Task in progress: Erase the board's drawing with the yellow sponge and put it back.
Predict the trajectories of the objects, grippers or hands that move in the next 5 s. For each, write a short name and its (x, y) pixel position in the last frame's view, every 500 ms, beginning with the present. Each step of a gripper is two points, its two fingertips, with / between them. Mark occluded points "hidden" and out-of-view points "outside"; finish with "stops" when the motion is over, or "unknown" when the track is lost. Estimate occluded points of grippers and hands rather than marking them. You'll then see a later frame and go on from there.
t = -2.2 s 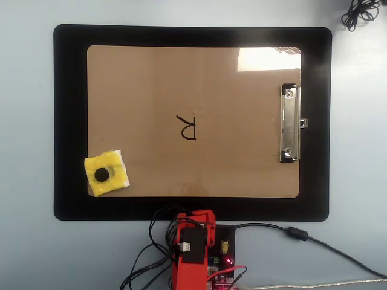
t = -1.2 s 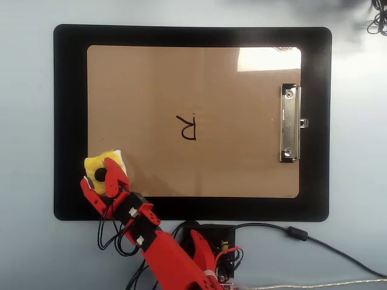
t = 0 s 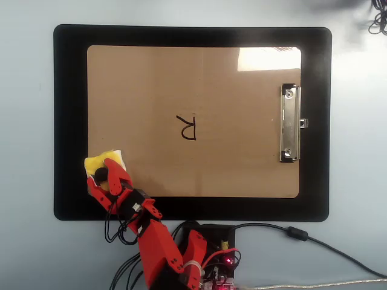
yellow sponge with black knob: (106, 173) (111, 171) (180, 158) (193, 141) (194, 138) (187, 121) (189, 114) (196, 124) (200, 127) (196, 121) (193, 154)
red robot gripper: (90, 176)/(105, 159) (97, 169)/(108, 158) (173, 149)/(186, 148) (188, 131)/(200, 132) (189, 128)/(201, 128) (181, 112)/(193, 112) (183, 105)/(195, 105) (191, 114)/(203, 115) (196, 117)/(207, 119) (193, 105)/(203, 106) (189, 137)/(199, 138)

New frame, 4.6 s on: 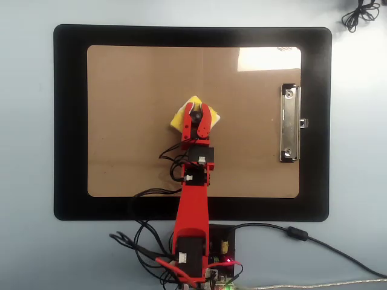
yellow sponge with black knob: (195, 120) (192, 163) (186, 137) (175, 126) (181, 151) (186, 131) (186, 140) (185, 143) (158, 148) (116, 166) (108, 172)
red robot gripper: (192, 102)/(202, 103) (189, 146)/(198, 147) (181, 121)/(190, 121) (169, 109)/(178, 109) (176, 136)/(185, 135) (181, 115)/(189, 115) (182, 123)/(190, 123) (181, 127)/(189, 127) (150, 133)/(159, 131) (102, 154)/(110, 149) (83, 159)/(96, 150)

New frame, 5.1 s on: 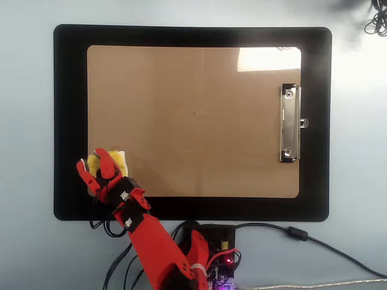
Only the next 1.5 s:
red robot gripper: (81, 159)/(96, 149) (123, 183)/(134, 177) (165, 207)/(173, 205) (190, 222)/(197, 221)

